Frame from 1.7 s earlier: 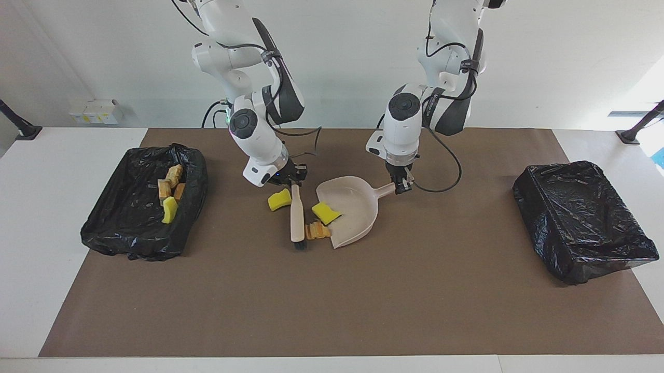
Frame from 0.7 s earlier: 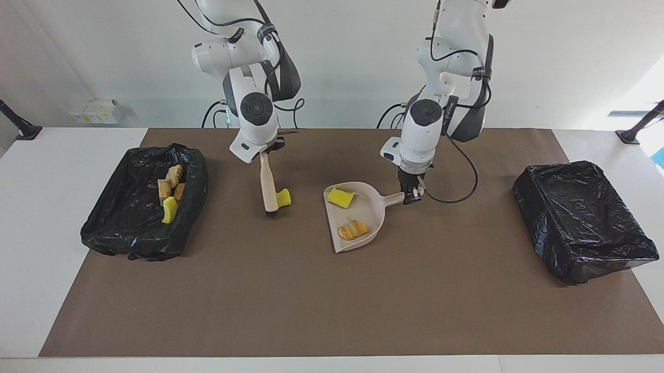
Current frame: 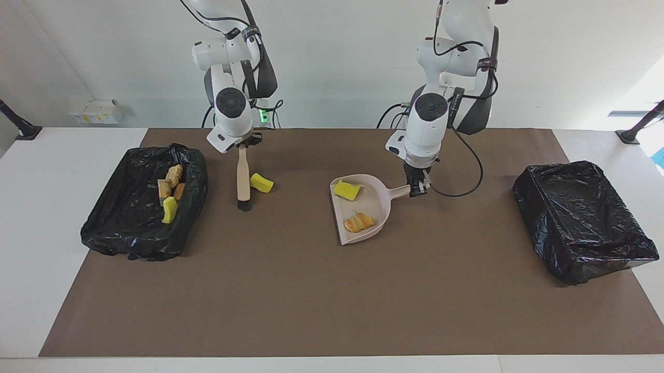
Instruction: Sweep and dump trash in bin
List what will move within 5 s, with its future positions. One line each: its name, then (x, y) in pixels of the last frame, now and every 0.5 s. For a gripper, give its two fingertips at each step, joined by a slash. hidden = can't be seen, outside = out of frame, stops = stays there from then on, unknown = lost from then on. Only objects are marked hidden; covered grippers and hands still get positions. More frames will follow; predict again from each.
beige hand brush: (243, 178) (266, 182) (276, 180) (266, 169) (292, 174) (316, 195) (332, 190) (332, 179) (319, 170) (314, 169) (307, 174)
beige dustpan: (363, 206) (366, 200) (367, 196) (367, 195) (375, 185) (372, 182) (369, 187) (370, 196) (371, 199) (375, 198) (377, 187)
irregular yellow sponge piece: (261, 182) (285, 180) (297, 178) (297, 178) (307, 181) (329, 196) (348, 200) (355, 202) (360, 204) (363, 203) (365, 192)
rectangular yellow sponge piece: (347, 190) (350, 184) (352, 180) (352, 179) (361, 171) (356, 168) (351, 172) (339, 174) (333, 177) stops
small croissant: (359, 222) (360, 216) (361, 210) (361, 209) (371, 200) (367, 197) (368, 204) (375, 211) (380, 214) (384, 212) (386, 200)
robot's left gripper: (410, 187)/(413, 194) (410, 184)/(413, 192) (412, 181)/(415, 189) (415, 177)/(417, 184) (421, 169)/(423, 176) (414, 165)/(417, 172) (408, 175)/(411, 182) (412, 185)/(415, 192) (419, 188)/(422, 195) (426, 182)/(429, 190) (423, 171)/(425, 179)
robot's right gripper: (247, 148)/(254, 148) (273, 154)/(280, 154) (273, 147)/(280, 148) (272, 131)/(279, 132) (299, 147)/(305, 148) (326, 168)/(333, 169) (346, 163)/(352, 163) (332, 149)/(339, 149) (311, 139)/(318, 139) (306, 136)/(313, 135) (305, 144)/(312, 144)

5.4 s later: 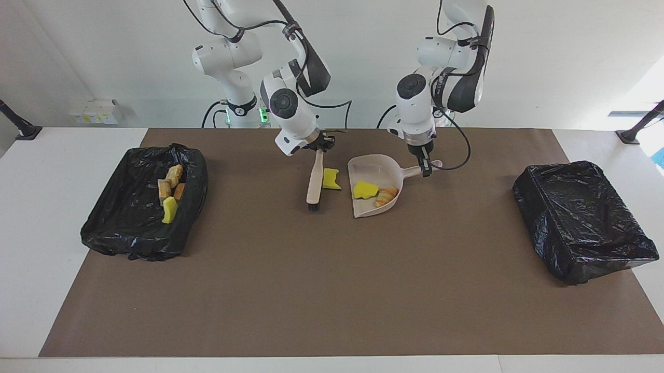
beige hand brush: (315, 179) (327, 182) (339, 184) (338, 179) (336, 177) (313, 167) (321, 166) (331, 165) (338, 164) (339, 168) (341, 170)
beige dustpan: (377, 183) (373, 188) (370, 192) (370, 198) (369, 198) (370, 200) (414, 200) (460, 200) (507, 198) (570, 185) (612, 182)
irregular yellow sponge piece: (365, 190) (364, 189) (363, 189) (358, 195) (357, 197) (359, 198) (401, 198) (445, 197) (491, 195) (553, 181) (592, 180)
rectangular yellow sponge piece: (330, 179) (342, 179) (354, 179) (335, 182) (339, 181) (343, 181) (385, 179) (429, 177) (473, 173) (534, 161) (562, 165)
small croissant: (386, 196) (381, 201) (377, 205) (377, 211) (376, 211) (379, 213) (422, 216) (468, 219) (514, 219) (579, 203) (620, 199)
robot's left gripper: (421, 168)/(424, 175) (416, 173)/(419, 179) (414, 181)/(416, 187) (413, 186)/(417, 192) (411, 186)/(415, 193) (421, 190)/(424, 197) (456, 188)/(460, 196) (519, 192)/(524, 201) (583, 184)/(589, 193) (638, 166)/(644, 174) outside
robot's right gripper: (323, 153)/(330, 153) (339, 158)/(346, 158) (346, 153)/(353, 153) (343, 147)/(350, 147) (328, 141)/(335, 141) (309, 132)/(316, 133) (313, 137)/(320, 137) (331, 137)/(338, 136) (332, 137)/(339, 137) (336, 142)/(343, 142) (333, 142)/(348, 141)

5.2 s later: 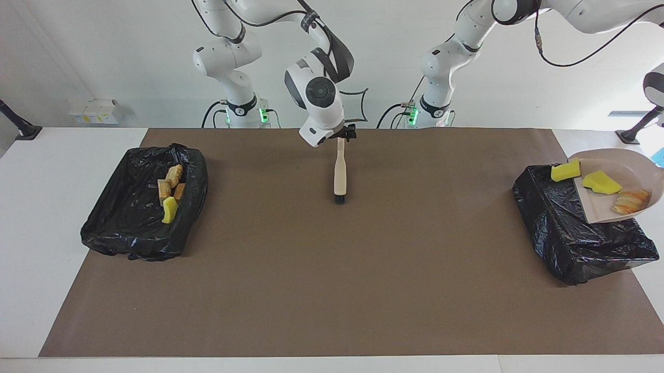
beige dustpan: (622, 184) (634, 187) (648, 181) (625, 187) (555, 198) (506, 211) (479, 231) (474, 244) (406, 250) (372, 256) (370, 263)
irregular yellow sponge piece: (602, 182) (594, 197) (594, 204) hidden (596, 205) stops
rectangular yellow sponge piece: (565, 170) (565, 182) (564, 184) (564, 182) (564, 182) hidden (564, 182) stops
small croissant: (631, 201) (610, 217) (602, 226) stops
robot's left gripper: outside outside outside outside (610, 173)/(617, 182) (544, 183)/(552, 191) (505, 189)/(515, 195) (464, 194)/(474, 197) (404, 198)/(414, 200) (367, 207)/(377, 208) (360, 216)/(384, 216)
robot's right gripper: (322, 140)/(346, 140) (286, 149)/(313, 152) (222, 164)/(252, 170) (165, 159)/(198, 165) (144, 142)/(180, 149) (141, 138)/(178, 144) (143, 141)/(181, 146) (115, 134)/(151, 139) (125, 131)/(162, 135) (128, 130)/(165, 134) (143, 130)/(181, 132)

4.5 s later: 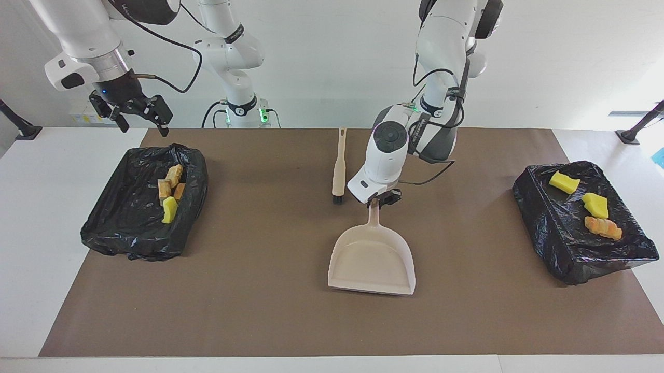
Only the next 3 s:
robot's left gripper: (367, 208)/(377, 209) (360, 216)/(385, 215) (404, 218)/(435, 214) (466, 200)/(500, 201) (509, 163)/(545, 166) (518, 130)/(553, 133) (519, 129)/(554, 131)
robot's right gripper: (129, 130)/(166, 134) (143, 130)/(181, 132) stops

